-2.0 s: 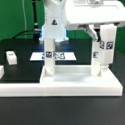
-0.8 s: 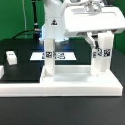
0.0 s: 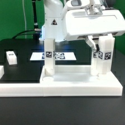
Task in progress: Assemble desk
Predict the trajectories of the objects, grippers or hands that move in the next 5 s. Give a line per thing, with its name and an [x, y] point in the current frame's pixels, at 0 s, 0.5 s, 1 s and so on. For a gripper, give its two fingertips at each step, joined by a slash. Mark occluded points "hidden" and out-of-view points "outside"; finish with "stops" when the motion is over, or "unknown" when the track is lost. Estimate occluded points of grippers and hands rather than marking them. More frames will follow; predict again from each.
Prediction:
white desk leg: [105, 57] [104, 61] stops
gripper: [99, 50]/[107, 49] [99, 50]/[107, 49] [93, 51]/[112, 49] [93, 51]/[112, 49] [89, 39]/[109, 36] [90, 36]/[110, 32] [100, 38]/[121, 32] [101, 37]/[124, 31] [104, 42]/outside [92, 42]/[115, 37] [90, 47]/[114, 42]

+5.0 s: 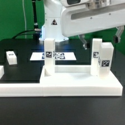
gripper: [90, 47]/[114, 42] [92, 52]/[116, 48] [99, 51]/[110, 49] [103, 49]/[112, 50] [106, 48]/[112, 50] [102, 47]/[118, 50] [97, 49]/[121, 47] [97, 51]/[120, 48] [101, 50]/[113, 49] [102, 49]/[109, 49] [100, 49]/[108, 49]

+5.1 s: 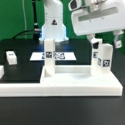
gripper: [99, 49]/[113, 48] [97, 50]/[120, 48] [96, 54]/[119, 51] [100, 53]/[112, 53] [100, 53]/[108, 53] [98, 53]/[111, 53] [95, 55]/[118, 53] [97, 56]/[118, 51] [100, 55]/[110, 53] [101, 54]/[110, 54] [104, 54]/[109, 56]

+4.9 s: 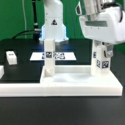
gripper: [103, 54]/[108, 56] [98, 55]/[116, 56] [95, 56]/[118, 55] [99, 54]/[119, 53] [101, 54]/[112, 54] [102, 53]/[110, 55] [104, 53]/[107, 56] [105, 54]/[105, 56] [104, 53]/[104, 57] [99, 40]/[101, 42] [99, 41]/[101, 43]

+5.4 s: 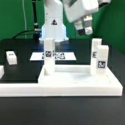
gripper: [83, 35]/[89, 34] [76, 36]/[89, 33] [53, 32]/[72, 28] [51, 33]/[72, 28] [33, 35]/[50, 30] [29, 36]/[44, 31] [18, 42]/[34, 37] [15, 46]/[31, 42] [11, 49]/[26, 44] [2, 54]/[17, 49] [3, 55]/[18, 50]

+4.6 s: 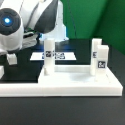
white desk leg: [12, 58] [12, 58] [12, 58] [12, 58] [12, 58] [12, 58] [12, 58] [11, 57] [11, 56] [11, 55] [11, 45]
gripper: [3, 55]/[18, 50] [2, 55]/[18, 51] [2, 55]/[18, 51] outside/[14, 53] outside/[16, 54] [3, 57]/[19, 55] [3, 59]/[19, 57] [4, 60]/[18, 57] [8, 59]/[15, 58] [7, 58]/[14, 57] [8, 41]/[15, 40]

